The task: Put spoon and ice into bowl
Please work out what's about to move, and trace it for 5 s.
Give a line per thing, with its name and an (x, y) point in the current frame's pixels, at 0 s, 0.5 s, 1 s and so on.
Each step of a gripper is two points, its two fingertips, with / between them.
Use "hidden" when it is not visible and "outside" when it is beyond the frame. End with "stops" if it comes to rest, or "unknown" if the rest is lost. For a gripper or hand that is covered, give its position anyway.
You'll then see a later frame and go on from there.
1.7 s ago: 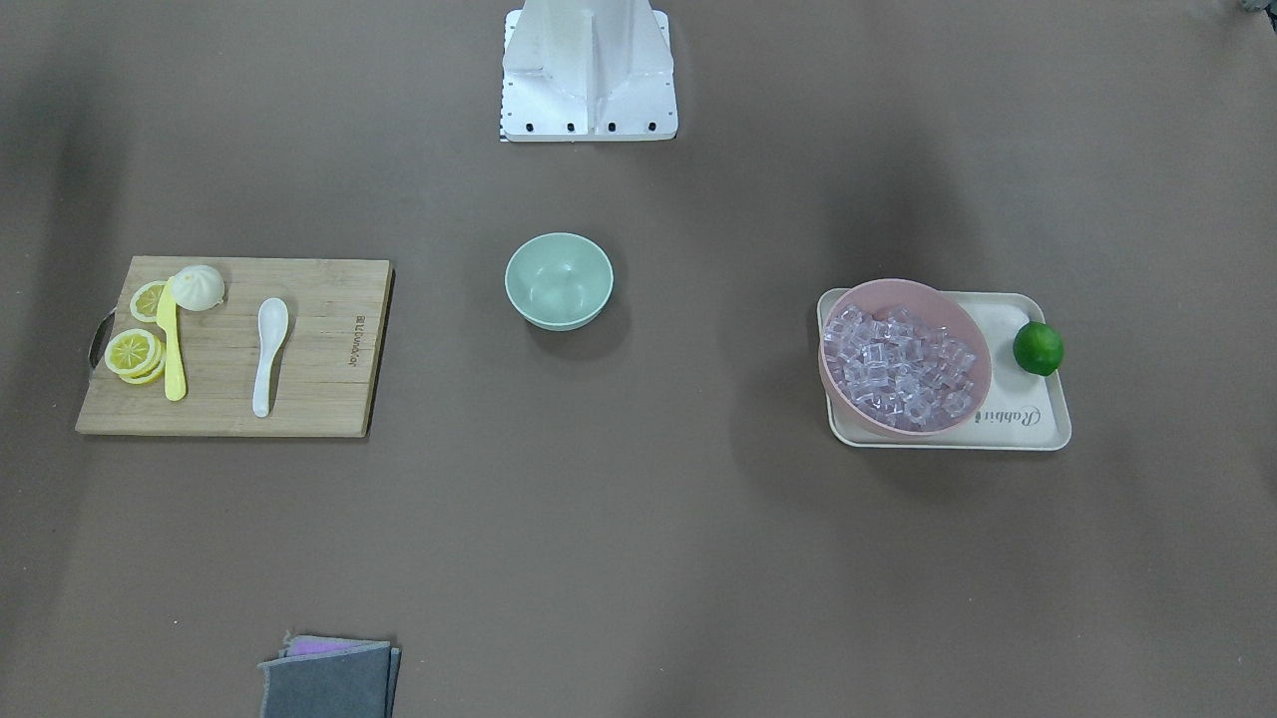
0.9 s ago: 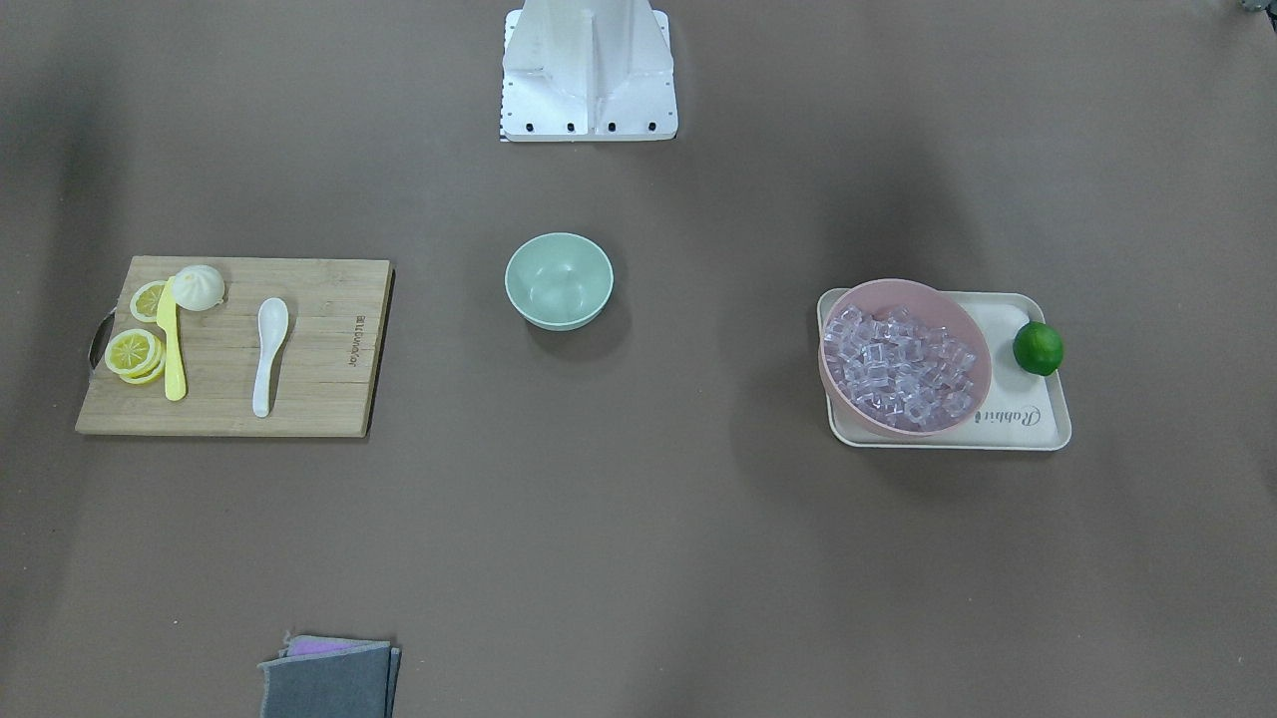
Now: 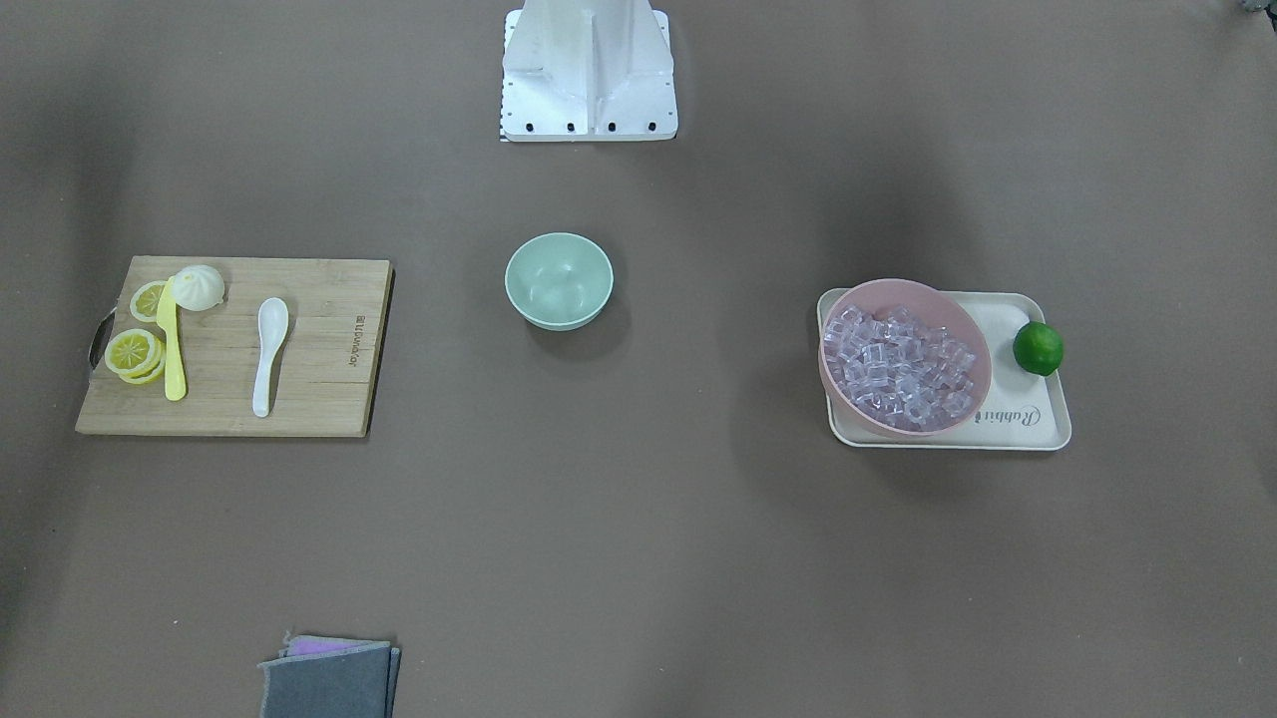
robot's left gripper: outside outside outside (1248, 345)/(1161, 325) (1076, 346)/(1004, 328) (971, 352)/(900, 335) (926, 351)/(866, 335) (907, 350)/(853, 336) (900, 355)/(861, 345) (895, 355)/(860, 346) (889, 352)/(856, 343)
robot's right gripper: outside outside outside outside (104, 247)/(10, 250) (168, 256)/(78, 259) stops

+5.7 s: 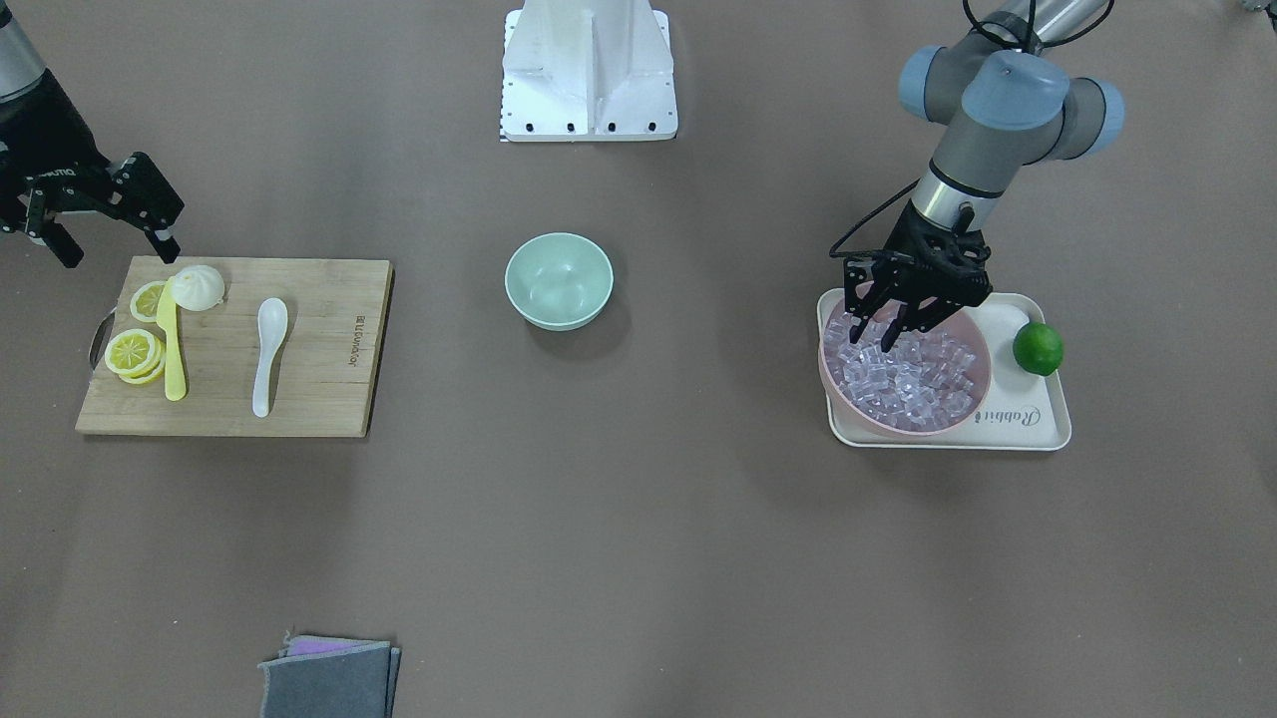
clear ice cube: (912, 351) (912, 351) (912, 351) (912, 351) (912, 351) (912, 351) (912, 351) (912, 351) (903, 347) (889, 340) (838, 332)
robot's left gripper: (881, 347)/(852, 339) (891, 349)/(861, 340) (900, 348)/(870, 338) (918, 347)/(888, 336) (928, 350)/(898, 339) (928, 353)/(896, 342) (927, 354)/(895, 343) (924, 354)/(895, 344) (917, 352)/(899, 346) (913, 341)/(894, 334) (865, 337)/(846, 330)

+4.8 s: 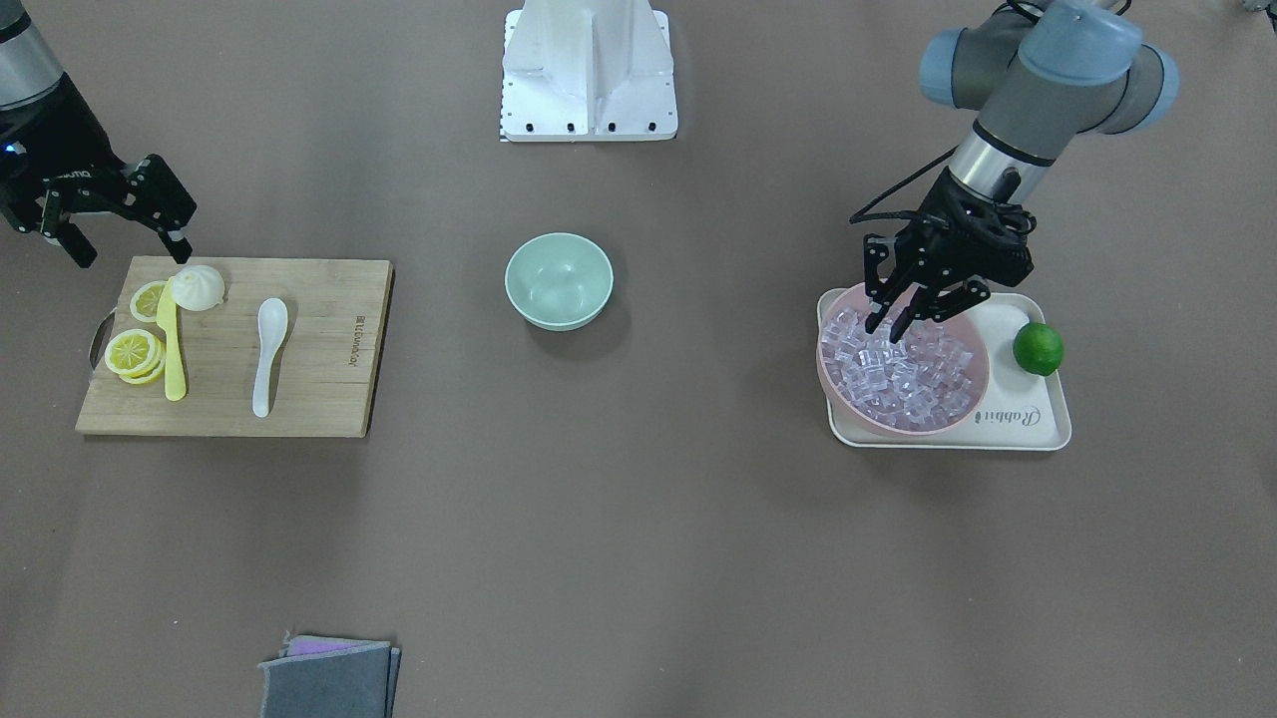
clear ice cube: (880, 335) (757, 325) (654, 296) (570, 271) (564, 281) (559, 292) stops
robot's left gripper: (888, 338)/(870, 331) (778, 326)/(760, 318) (623, 287)/(606, 280) (578, 270)/(561, 264) (577, 270)/(549, 259) (624, 262)/(554, 235) (858, 295)/(775, 279) (1229, 317)/(1123, 297) outside stops
robot's right gripper: (183, 259)/(94, 261) (182, 260)/(92, 262) (181, 262)/(91, 264) (184, 262)/(94, 264) (189, 262)/(99, 264) (193, 265)/(104, 266) (211, 272)/(123, 271) (240, 298)/(154, 297) (269, 349)/(190, 351) (291, 371)/(221, 373) (287, 371)/(224, 371)

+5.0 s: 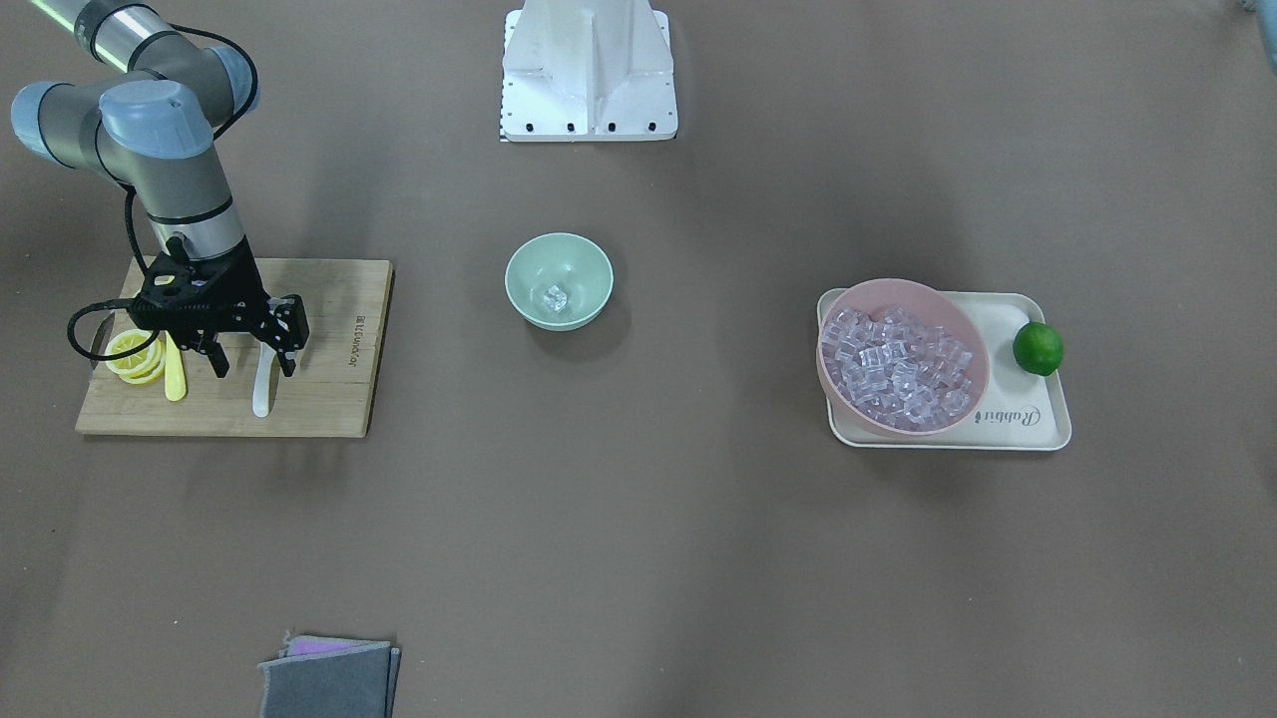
white spoon: (269, 353) (271, 352) (273, 351) (317, 336) (376, 316) (439, 301) (504, 291) (542, 288) (550, 295) stops
robot's left gripper: outside outside outside outside outside outside outside outside outside outside/(1273, 265) outside
robot's right gripper: (287, 371)/(224, 371) (285, 372)/(241, 370) (274, 372)/(261, 371) (300, 360)/(287, 359) (365, 343)/(354, 338) (457, 299)/(447, 293) (510, 302)/(501, 296) (530, 311)/(520, 303) (552, 314)/(496, 282) (494, 317)/(421, 288) (325, 327)/(230, 310)

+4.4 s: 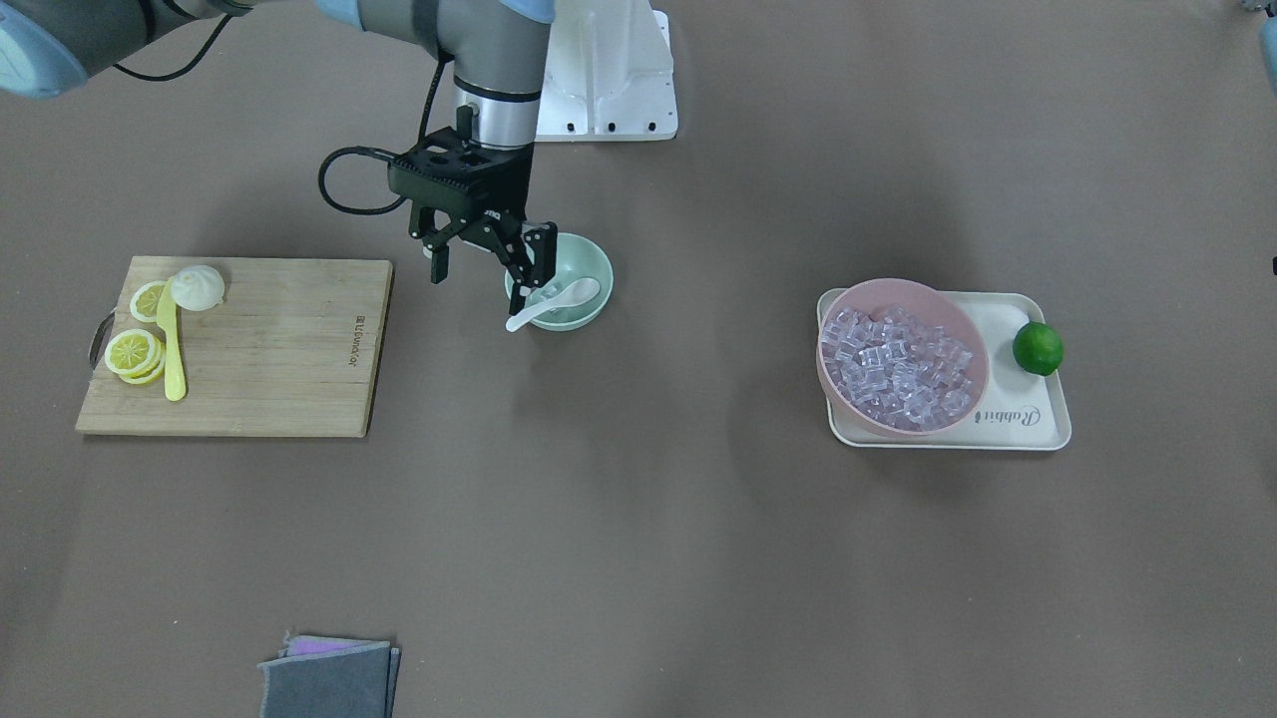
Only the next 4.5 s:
robot's left gripper: outside/(1275, 270) outside outside stops
robot's right gripper: (512, 315)/(442, 285) (370, 324)/(279, 304) (104, 321)/outside outside outside outside outside outside outside outside

